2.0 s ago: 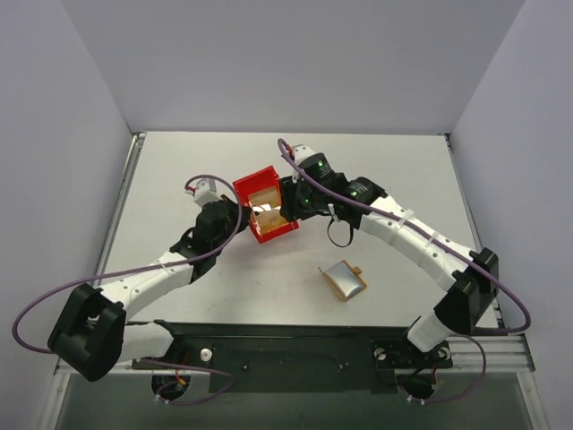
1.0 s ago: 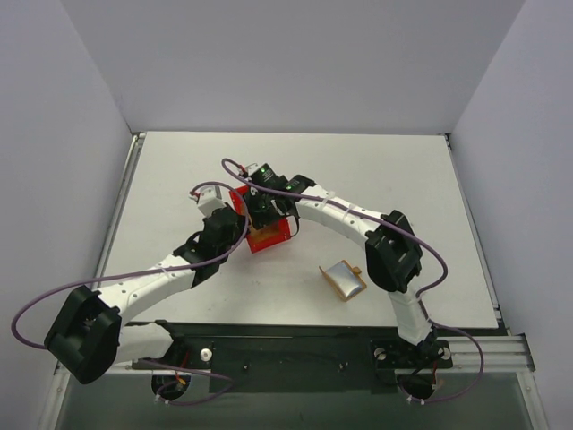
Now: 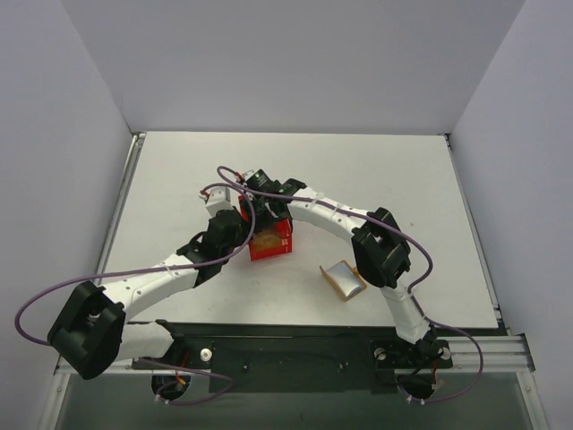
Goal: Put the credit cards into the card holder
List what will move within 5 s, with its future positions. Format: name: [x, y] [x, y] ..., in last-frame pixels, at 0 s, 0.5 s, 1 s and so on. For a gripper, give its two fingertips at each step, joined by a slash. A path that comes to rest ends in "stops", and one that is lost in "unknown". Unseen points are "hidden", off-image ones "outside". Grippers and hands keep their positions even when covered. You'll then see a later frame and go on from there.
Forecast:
red plastic bin: [265, 225] [263, 224] [262, 224] [261, 223] [257, 219] [249, 214] [241, 212] [238, 214] [238, 214] [243, 209] [249, 205]
gold card with black stripe: [266, 234] [264, 232] [262, 231] [261, 229] [260, 225] [255, 220] [249, 217] [248, 221] [252, 224] [271, 216] [286, 212]
gold card with black stripe: [265, 233] [263, 232] [261, 230] [259, 229] [256, 226] [251, 221] [244, 218] [241, 221] [241, 221] [245, 216] [250, 212]
robot's left gripper: [246, 224]/[248, 223] [247, 227]/[250, 226] [241, 224]/[244, 223] [241, 223]/[243, 222] [239, 222]/[242, 221] [228, 218]/[230, 217] [225, 219]/[228, 217] [223, 223]/[225, 221] [223, 224]/[225, 222] [223, 212]/[225, 210] [228, 211]/[243, 202]
robot's right gripper: [256, 229]/[265, 224] [258, 238]/[266, 234] [267, 238]/[274, 236] [270, 243]/[278, 241] [272, 228]/[282, 227] [267, 225]/[276, 228] [263, 223]/[271, 227] [260, 226]/[262, 227] [259, 225]/[259, 225] [273, 206]/[273, 206] [300, 205]/[300, 205]

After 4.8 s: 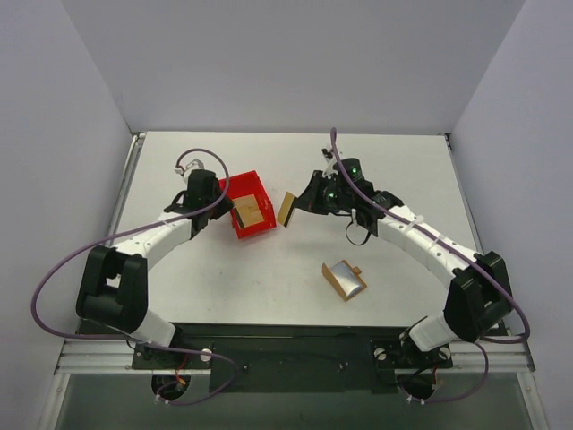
gold card with black stripe: [286, 209] [285, 215] [283, 219] [285, 211] [288, 208] [283, 207] [279, 201] [281, 202] [327, 206] [340, 245] [346, 274]
robot's left gripper: [227, 206]/[232, 202] [226, 207]/[245, 197] [263, 196]/[275, 195] [278, 204]/[285, 206] [287, 206]/[287, 206] [281, 205]/[281, 205] [272, 197]/[272, 197] [276, 201]/[276, 201] [284, 210]/[292, 207] [309, 254]/[322, 252] [314, 262]/[328, 260]
robot's right gripper: [293, 204]/[293, 204] [306, 207]/[306, 207] [292, 213]/[292, 213] [296, 204]/[296, 204] [297, 202]/[299, 203] [288, 204]/[289, 205] [285, 202]/[286, 203] [285, 203]/[285, 203] [327, 204]/[327, 204] [350, 247]/[350, 247] [348, 272]/[348, 272]

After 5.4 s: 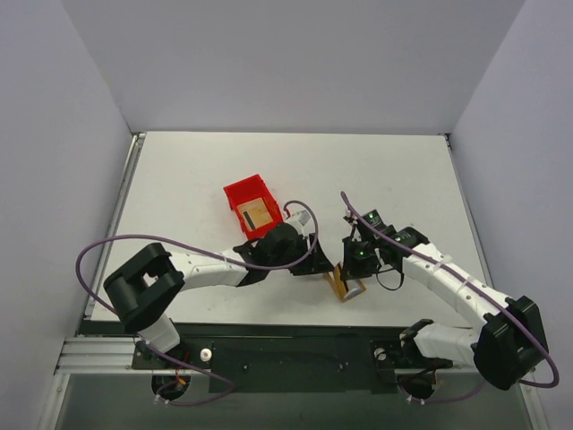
gold card with black stripe: [339, 279] [337, 279] [345, 277] [353, 279] [355, 280] [353, 282] [348, 282] [342, 284] [334, 283] [325, 282] [322, 282]
tan card holder with clear sleeves: [345, 282] [345, 284] [341, 285] [334, 283] [330, 281] [326, 279] [324, 279] [323, 278] [315, 274] [306, 269] [302, 267]
robot's left gripper: [320, 269]/[334, 268] [319, 277]/[329, 275] [322, 279]/[322, 279] [312, 274]/[312, 274] [309, 274]/[309, 274] [306, 272]/[306, 272] [302, 271]/[302, 271] [302, 271]/[302, 271] [300, 272]/[300, 272] [287, 268]/[288, 268] [287, 260]/[288, 260]
robot's right gripper: [341, 278]/[341, 278] [340, 277]/[340, 277] [347, 275]/[347, 275] [356, 278]/[356, 278] [356, 279]/[356, 279] [353, 281]/[353, 281] [348, 280]/[348, 280] [344, 283]/[344, 283] [333, 285]/[333, 285] [327, 283]/[327, 283] [325, 283]/[325, 283]

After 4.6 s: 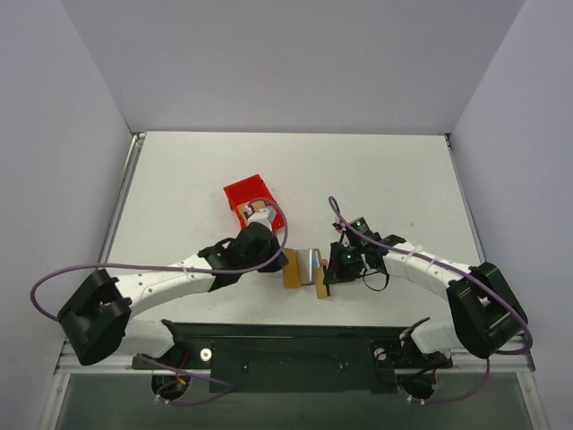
gold card with black stripe: [322, 282] [321, 282] [319, 285] [313, 286] [309, 284] [309, 273] [304, 269] [302, 268] stops
tan card holder with clear sleeves: [304, 268] [302, 266] [303, 267] [303, 269] [301, 270] [299, 273] [297, 273] [295, 273] [292, 273] stops
robot's left gripper: [286, 261]/[287, 261] [287, 262]/[288, 262] [297, 262]/[298, 262] [301, 266]/[302, 266] [300, 267]/[301, 267] [295, 271]/[296, 271] [282, 270]/[286, 269] [250, 276]/[261, 274] [235, 260]/[247, 259] [291, 257]/[295, 258] [295, 269]/[295, 269]
robot's right gripper: [325, 282]/[325, 282] [324, 283]/[324, 283] [322, 285]/[322, 285] [316, 285]/[316, 285] [311, 282]/[311, 282] [308, 267]/[308, 267] [302, 267]/[302, 267] stops

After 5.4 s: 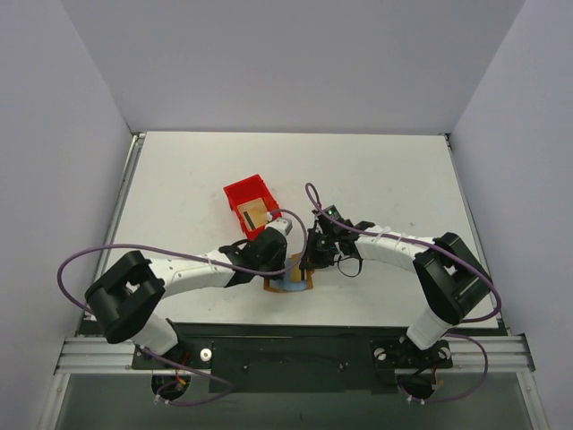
gold card with black stripe: [299, 267] [299, 267] [299, 267] [301, 269] [303, 271] [304, 271] [304, 271] [305, 272] [300, 272] [285, 273] [276, 278]
robot's left gripper: [283, 270]/[284, 270] [280, 270]/[281, 270] [292, 270]/[292, 270] [285, 270]/[286, 270] [284, 270]/[285, 271] [279, 271]/[279, 271] [262, 270]/[262, 270] [262, 252]/[263, 252] [261, 256]/[261, 256] [257, 255]/[258, 255] [255, 256]/[255, 256]
robot's right gripper: [301, 268]/[301, 268] [301, 268]/[301, 268] [301, 268]/[301, 268] [302, 269]/[302, 269] [306, 272]/[306, 272] [307, 272]/[307, 272] [307, 272]/[307, 272] [307, 272]/[307, 272] [302, 273]/[302, 273] [291, 273]/[291, 273] [274, 278]/[274, 278]

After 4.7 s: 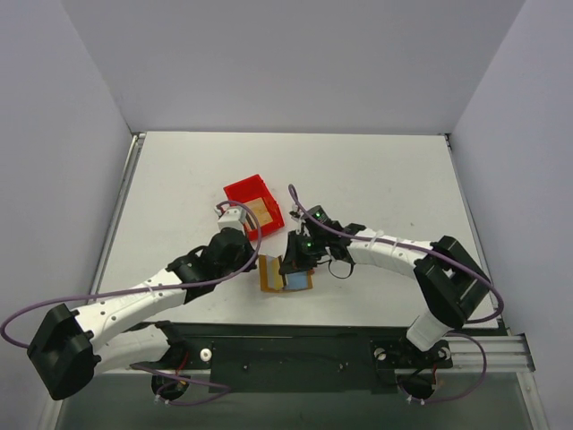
robot's left gripper: [256, 254]/[256, 254] [255, 261]/[256, 261] [260, 274]/[260, 274] stops

